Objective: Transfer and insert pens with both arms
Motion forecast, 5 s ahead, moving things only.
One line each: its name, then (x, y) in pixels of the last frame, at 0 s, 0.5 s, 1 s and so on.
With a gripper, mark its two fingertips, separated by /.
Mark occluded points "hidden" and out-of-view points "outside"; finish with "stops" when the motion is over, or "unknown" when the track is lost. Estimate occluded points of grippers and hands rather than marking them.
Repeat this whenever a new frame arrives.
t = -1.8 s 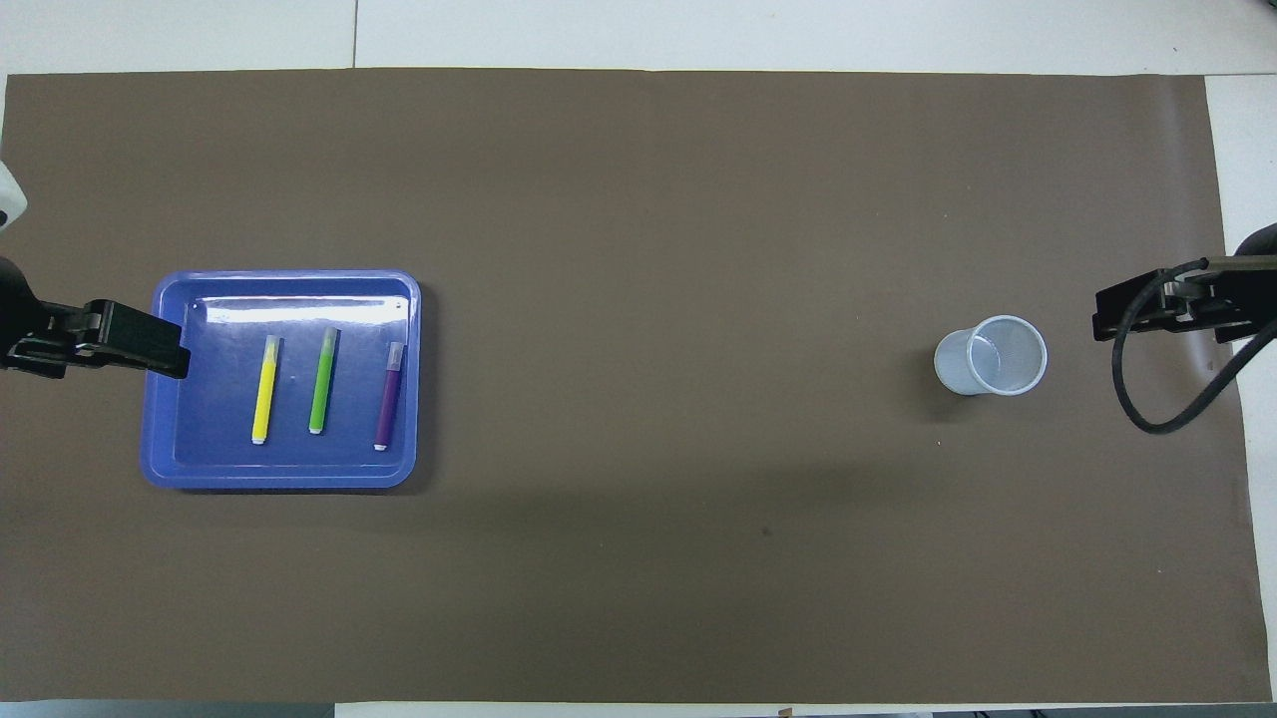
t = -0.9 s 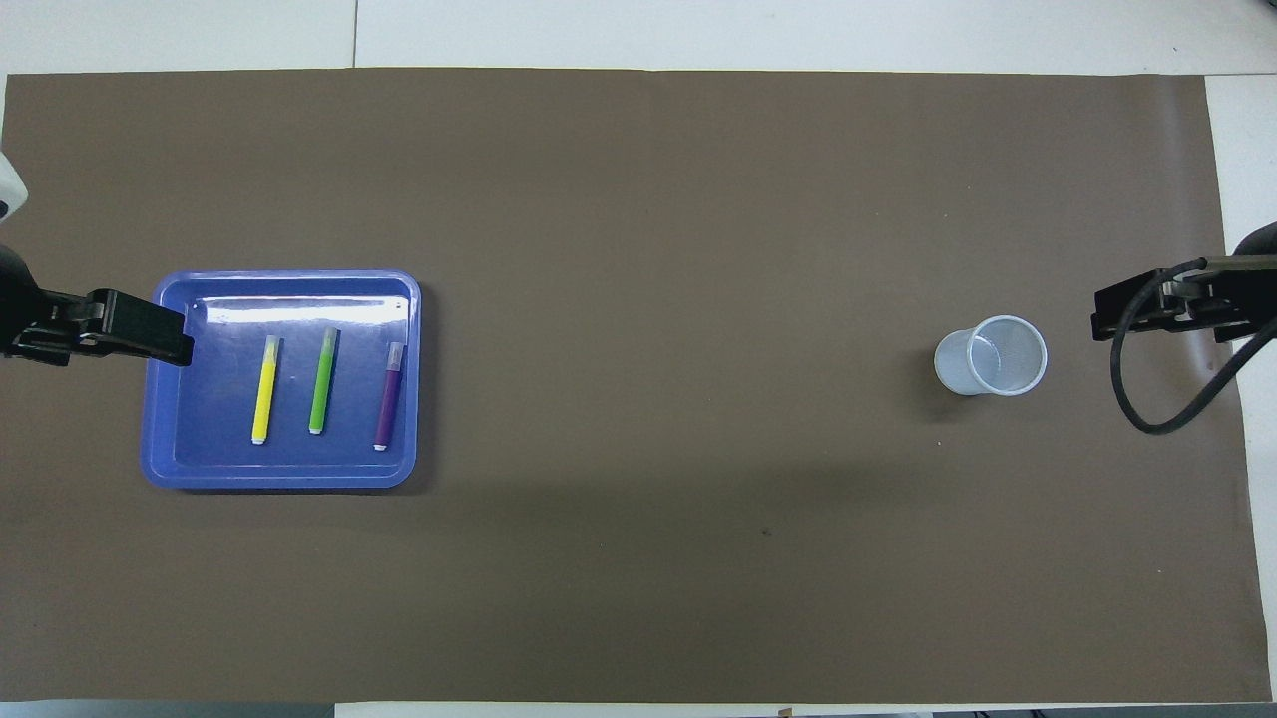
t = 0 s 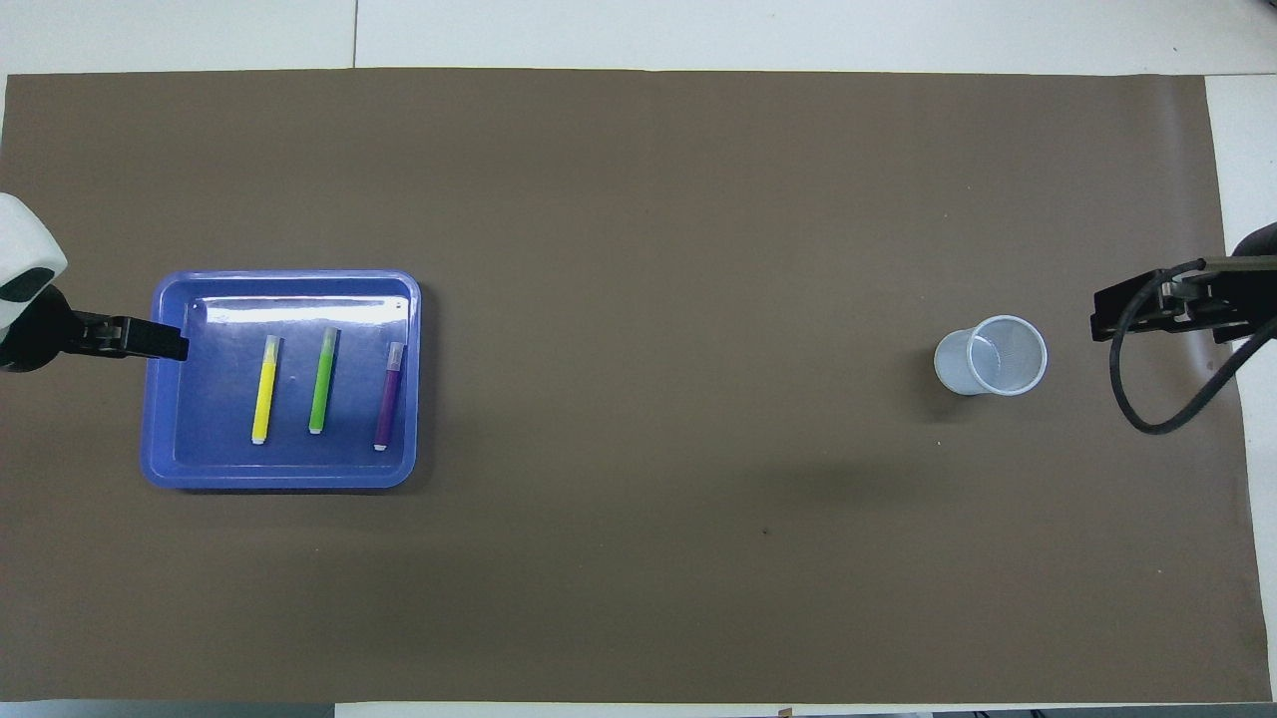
yellow pen: (265, 389) (265, 389) (265, 389) (265, 389) (265, 389) (265, 389) (261, 389) (256, 387) (241, 373) (219, 359) (290, 356)
robot's left gripper: (175, 345)/(87, 341) (243, 351)/(179, 342) (261, 368)/(204, 359) (272, 382)/(218, 373) (278, 390)/(228, 382) (276, 392)/(237, 385) (268, 390)/(248, 387) (260, 387)/(248, 385) (246, 373)/(234, 371) (216, 358)/(202, 357) (277, 340)/(262, 343)

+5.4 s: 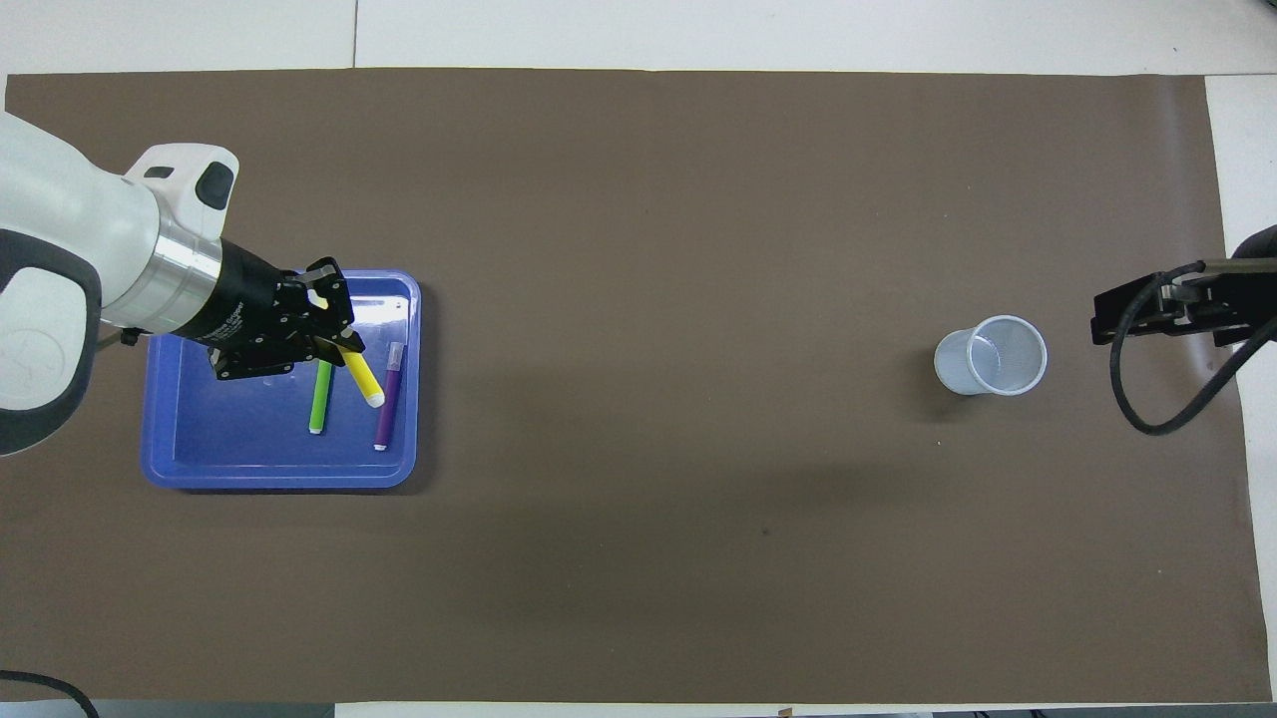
yellow pen: (349, 353) (428, 372) (529, 372) (634, 358) (656, 365) (680, 377) (683, 378) (685, 382) (688, 390) (694, 398) (696, 403)
robot's left gripper: (355, 342)/(342, 352) (487, 370)/(479, 386) (569, 332)/(568, 351) (637, 344)/(640, 362) (666, 356)/(671, 374) (677, 362)/(684, 380) (686, 367)/(693, 385) (686, 366)/(693, 384) (693, 377)/(699, 395) (694, 383)/(701, 402) (692, 392)/(698, 411)
robot's right gripper: (1215, 333)/(1101, 331) (1204, 323)/(1091, 322) (1095, 320)/(997, 304) (952, 354)/(861, 330) (872, 339)/(783, 308) (824, 348)/(735, 322) (790, 374)/(703, 359) (777, 373)/(690, 361) (775, 363)/(691, 349) (730, 360)/(713, 357) (724, 369)/(699, 365)

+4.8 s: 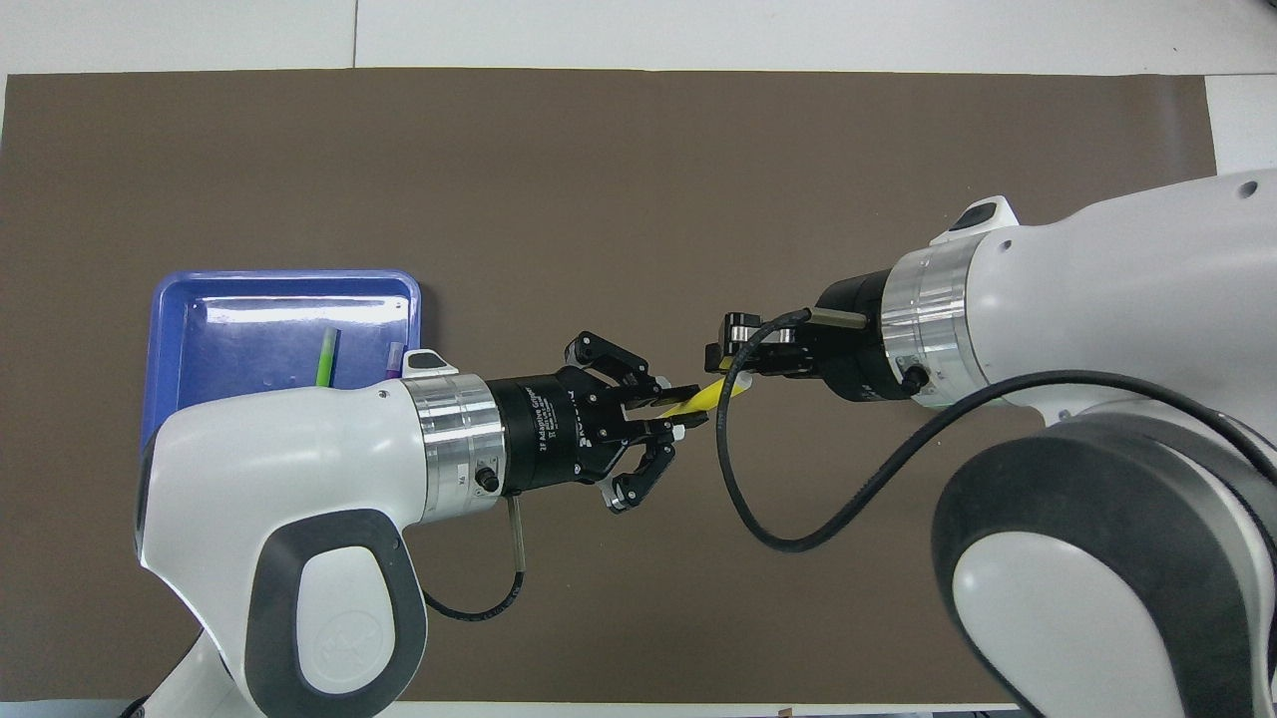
yellow pen: (696, 403) (696, 403) (696, 403) (695, 402) (692, 399) (726, 385) (816, 360) (1006, 346) (1040, 352) (1031, 346) (1022, 359)
robot's left gripper: (693, 392)/(700, 410) (692, 391)/(698, 410) (691, 390)/(697, 408) (690, 391)/(697, 409) (688, 388)/(694, 406) (680, 371)/(701, 432) (647, 349)/(683, 450) (562, 331)/(580, 430) (461, 353)/(434, 441) (366, 366)/(315, 431) (339, 363)/(282, 422)
robot's right gripper: (723, 363)/(711, 361) (728, 380)/(680, 374) (730, 395)/(681, 390) (725, 396)/(686, 391) (718, 392)/(701, 390) (735, 382)/(718, 379) (866, 344)/(849, 344) (1023, 334)/(1006, 339) (1066, 338)/(1050, 344) (1054, 334)/(1038, 339) (1038, 353)/(1023, 358)

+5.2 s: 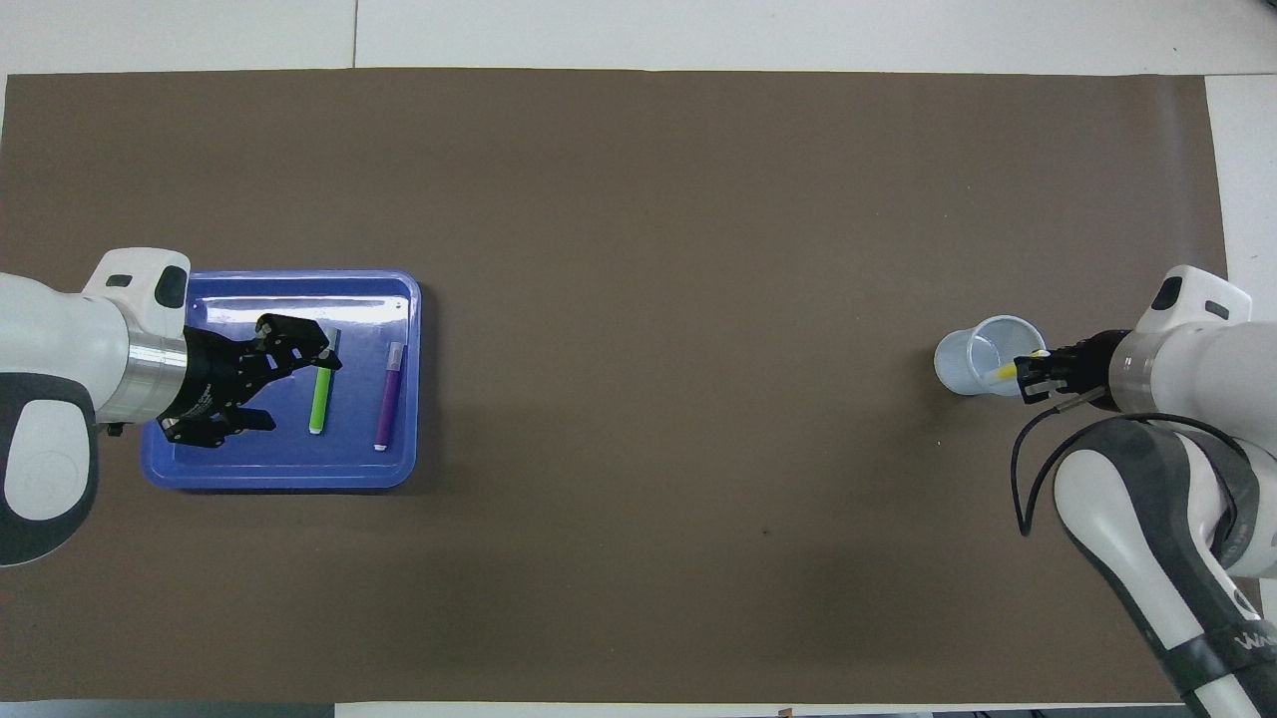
green pen: (323, 381) (323, 381) (323, 381) (323, 381) (321, 381) (315, 379) (303, 373) (283, 361) (352, 361) (456, 376) (534, 397)
robot's left gripper: (330, 359)/(270, 415) (324, 357)/(252, 380) (339, 362)/(276, 356) (339, 365)/(293, 358) (333, 370)/(306, 367) (325, 370)/(314, 368) (303, 360)/(291, 359) (280, 341)/(266, 342) (360, 333)/(346, 341) (456, 356)/(446, 372) (566, 395)/(562, 415)
robot's right gripper: (1034, 359)/(1020, 365) (1048, 356)/(1004, 374) (1105, 319)/(1027, 350) (1175, 311)/(1081, 319) (1189, 297)/(1083, 293) (1170, 307)/(1063, 303) stops

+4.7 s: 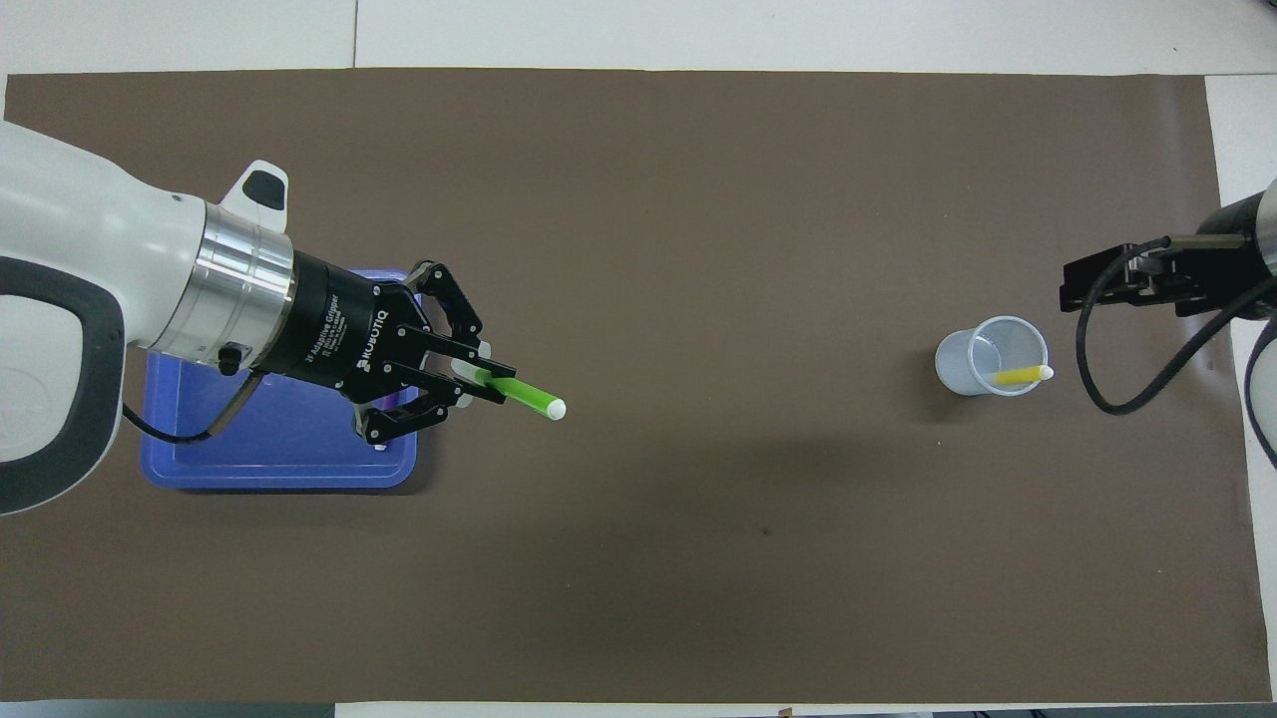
green pen: (503, 385) (562, 407) (657, 413) (668, 402) (670, 397) (670, 397) (670, 397) (670, 397) (670, 397) (699, 381) (809, 339)
robot's left gripper: (499, 370)/(492, 388) (627, 408)/(626, 428) (652, 406)/(655, 425) (659, 392)/(663, 411) (660, 390)/(664, 410) (661, 390)/(665, 409) (661, 389)/(665, 408) (661, 389)/(665, 408) (662, 390)/(666, 409) (660, 383)/(667, 412) (614, 337)/(641, 441)
robot's right gripper: (1177, 303)/(1068, 299) (1153, 300)/(1044, 298) (1026, 323)/(937, 314) (891, 324)/(813, 309) (787, 359)/(700, 345) (753, 375)/(665, 364) (746, 391)/(659, 382) (730, 390)/(665, 383) (700, 389)/(678, 387) (702, 381)/(685, 379) (820, 325)/(803, 324)

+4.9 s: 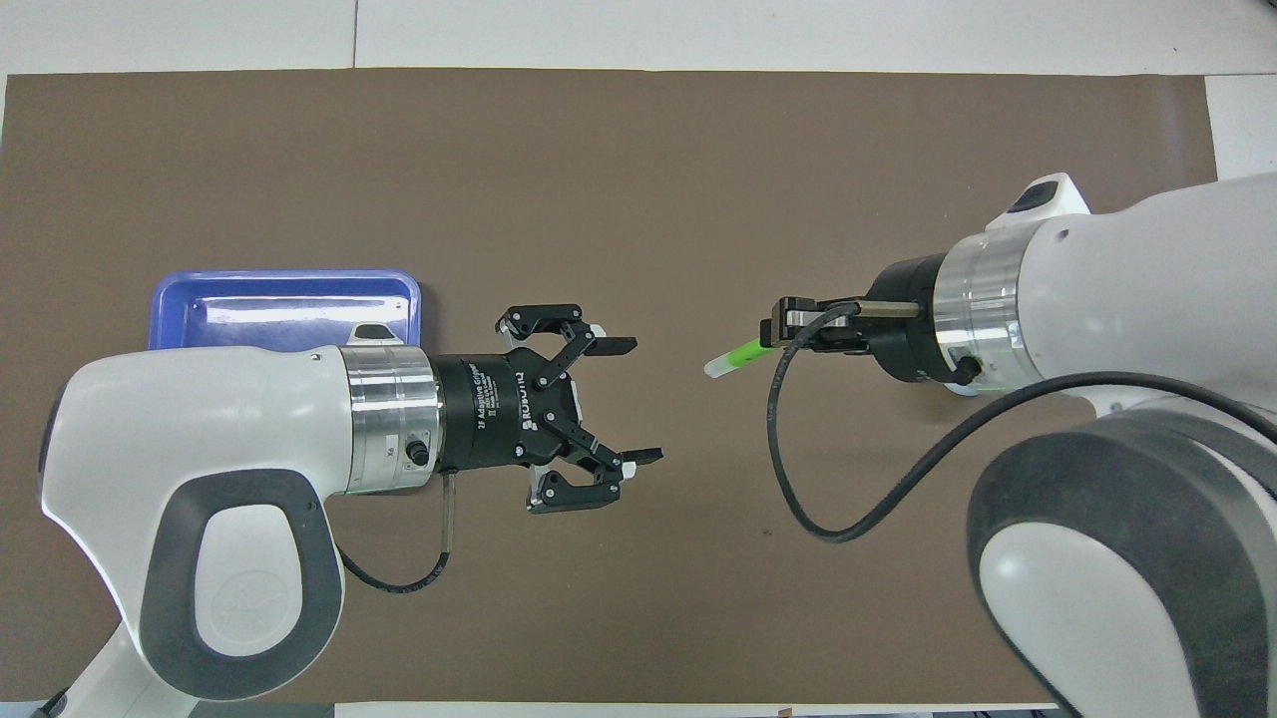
green pen: (760, 347) (939, 319) (991, 321) (1033, 325) (1016, 336) (1006, 331) (1002, 329) stops
robot's left gripper: (635, 350)/(658, 442) (525, 324)/(548, 422) (374, 296)/(400, 389) (329, 311)/(324, 408) (308, 357)/(257, 419) (344, 370)/(274, 387) (373, 379)/(315, 378) (376, 378)/(320, 375) (379, 377)/(324, 374) (383, 376)/(329, 373) (379, 365)/(324, 362)
robot's right gripper: (777, 340)/(761, 338) (954, 307)/(938, 311) (1068, 306)/(1053, 313) (1046, 324)/(1031, 331) (1030, 327)/(1017, 333) (1017, 321)/(1004, 327) (1014, 320)/(1001, 327) (1016, 320)/(1001, 327) (1039, 309)/(987, 334) (1088, 274)/(1014, 306) (1169, 265)/(1080, 280)

